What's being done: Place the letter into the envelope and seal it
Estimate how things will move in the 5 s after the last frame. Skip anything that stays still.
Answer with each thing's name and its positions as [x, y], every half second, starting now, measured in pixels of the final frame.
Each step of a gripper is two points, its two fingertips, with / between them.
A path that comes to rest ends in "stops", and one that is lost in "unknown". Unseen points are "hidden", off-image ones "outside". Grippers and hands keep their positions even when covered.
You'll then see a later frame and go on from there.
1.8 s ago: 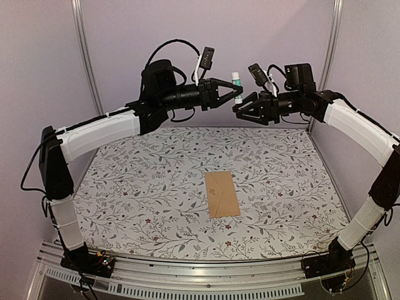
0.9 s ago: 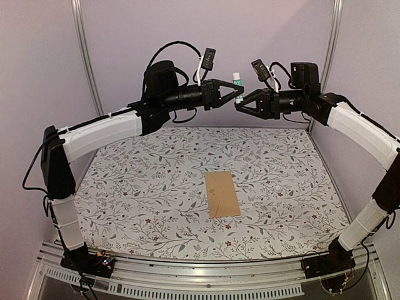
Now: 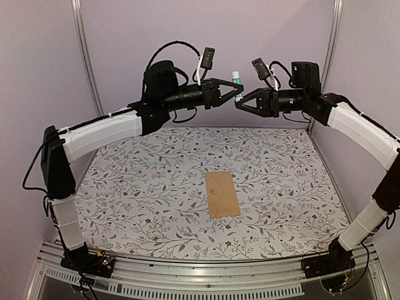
green and white glue stick: [238, 87] [236, 77] [232, 68] [229, 85] [230, 86] [231, 87] [230, 88] [224, 92] [215, 113] [219, 107] [221, 104]
robot's left gripper: [240, 87]/[242, 88] [239, 78]/[240, 79] [234, 61]/[237, 61] [231, 89]/[233, 90] [234, 88]/[235, 89] [235, 88]/[236, 89] [235, 87]/[236, 87] [225, 93]/[228, 92] [215, 114]/[217, 114] [223, 106]/[224, 106] [225, 107]/[225, 107]
robot's right gripper: [236, 105]/[236, 104] [234, 95]/[235, 94] [231, 79]/[237, 75] [239, 112]/[242, 104] [232, 112]/[231, 107] [231, 107]/[230, 104] [230, 102]/[230, 102] [224, 105]/[227, 103] [241, 122]/[246, 119] [227, 131]/[225, 126] [223, 122]/[221, 120]

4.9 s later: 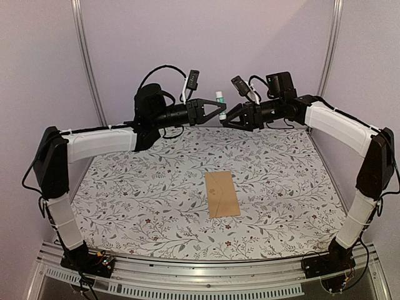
green and white glue stick: [221, 106] [220, 100] [224, 82] [223, 95] [229, 100] [231, 100] [230, 92] [228, 70] [230, 81] [235, 93] [236, 90]
robot's left gripper: [225, 106]/[225, 107] [225, 105]/[226, 105] [225, 83]/[227, 82] [223, 93]/[225, 92] [232, 101]/[233, 101] [234, 100]/[235, 101] [234, 96]/[235, 96] [229, 72]/[232, 71] [231, 79]/[234, 78] [238, 93]/[239, 93] [239, 91]/[240, 92]
robot's right gripper: [224, 124]/[222, 121] [222, 119]/[221, 119] [224, 96]/[227, 94] [232, 102]/[242, 97] [239, 115]/[238, 112] [234, 116]/[232, 114] [232, 110]/[232, 109] [228, 84]/[231, 83] [231, 94]/[241, 90] [243, 103]/[244, 99] [235, 107]/[234, 105]

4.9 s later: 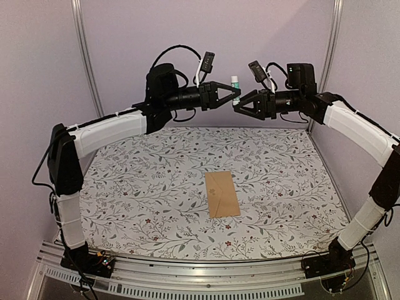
green and white glue stick: [236, 91] [236, 88] [237, 70] [236, 81] [235, 89] [236, 89] [236, 86] [236, 84] [237, 86] [238, 86] [235, 82]
robot's left gripper: [239, 91]/[240, 92] [239, 89]/[240, 90] [237, 69]/[239, 68] [239, 77]/[241, 77] [238, 92]/[239, 92] [239, 90]/[240, 90] [239, 86]/[240, 87] [239, 84]/[240, 84] [241, 87]/[241, 87] [240, 87]/[241, 87] [237, 85]/[239, 85]
robot's right gripper: [235, 109]/[234, 106] [234, 104]/[234, 103] [233, 82]/[236, 80] [236, 92]/[251, 84] [247, 100]/[249, 95] [240, 103]/[239, 100] [236, 103]/[236, 101] [234, 103]/[234, 102] [234, 99]/[234, 98] [234, 101]/[234, 100] [231, 98]/[232, 97]

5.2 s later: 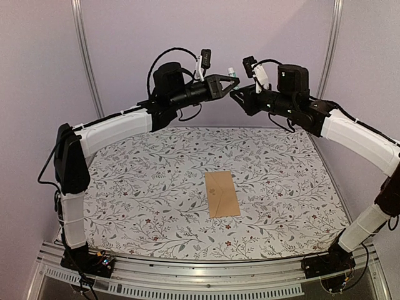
green and white glue stick: [234, 81] [234, 83] [232, 106] [232, 107] [234, 107] [237, 109] [238, 105] [239, 103] [238, 108] [235, 123] [228, 133]
robot's left gripper: [235, 81]/[237, 81] [235, 82]/[237, 82] [235, 107]/[236, 108] [236, 110]/[236, 111] [239, 109]/[239, 110] [241, 111]/[241, 112] [240, 110]/[242, 112] [241, 111]/[242, 111] [241, 113]/[242, 114] [236, 131]/[238, 132] [227, 140]/[229, 141]
robot's right gripper: [231, 94]/[234, 93] [240, 92]/[251, 88] [245, 85]/[248, 81] [239, 93]/[240, 91] [237, 96]/[237, 95] [236, 98]/[236, 98] [238, 94]/[238, 94] [238, 92]/[238, 92] [246, 89]/[247, 90] [282, 115]/[287, 112] [285, 157]/[290, 151]

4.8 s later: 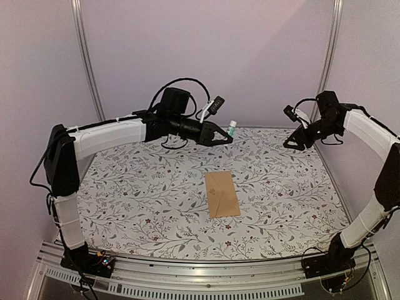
green and white glue stick: [230, 132] [224, 134] [224, 135] [224, 136] [224, 136] [224, 136] [224, 136] [223, 139] [218, 150] [222, 158] [228, 156]
white glue stick cap: [278, 188] [278, 188] [277, 188] [276, 188] [276, 188] [276, 189] [276, 189] [272, 171] [258, 140] [249, 138] [244, 143]
robot's left gripper: [230, 141]/[232, 141] [225, 142]/[226, 143] [225, 144]/[226, 145] [225, 145]/[226, 146] [225, 145]/[226, 145] [225, 145]/[226, 145] [225, 145]/[227, 145] [223, 148]/[225, 149] [217, 157]/[218, 159] [220, 164]/[221, 168] [226, 158]/[228, 162]
robot's right gripper: [285, 145]/[290, 140] [279, 181]/[283, 174] [277, 187]/[281, 181] [276, 189]/[280, 184] [277, 188]/[280, 184] [277, 189]/[279, 187] [277, 189]/[279, 187] [273, 170]/[274, 168] [261, 139]/[262, 137] [253, 136]/[253, 135] [247, 145]/[246, 144]

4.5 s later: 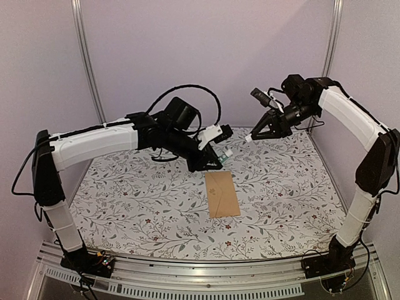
green and white glue stick: [222, 159] [228, 156] [232, 154] [232, 153] [235, 151] [240, 148] [242, 137] [243, 130] [241, 132] [235, 135] [232, 138]
white glue stick cap: [249, 137] [244, 144] [241, 148] [241, 148] [243, 145] [244, 140] [245, 128] [246, 120] [243, 122] [238, 127] [234, 129]
robot's left gripper: [220, 164]/[221, 168] [227, 158]/[228, 162] [228, 160]/[229, 164] [229, 158]/[230, 163] [233, 158]/[235, 162] [237, 160]/[239, 163] [240, 142]/[243, 145] [245, 138]/[247, 140] [242, 136]/[244, 138] [242, 135]/[244, 137] [224, 145]/[227, 146]
robot's right gripper: [253, 138]/[252, 136] [247, 145]/[246, 144] [245, 145]/[244, 144] [245, 145]/[244, 144] [246, 144]/[246, 143] [244, 145]/[244, 144] [249, 119]/[248, 116] [250, 116]/[245, 112] [251, 119]/[245, 115] [241, 118]/[240, 117] [242, 120]/[245, 117]

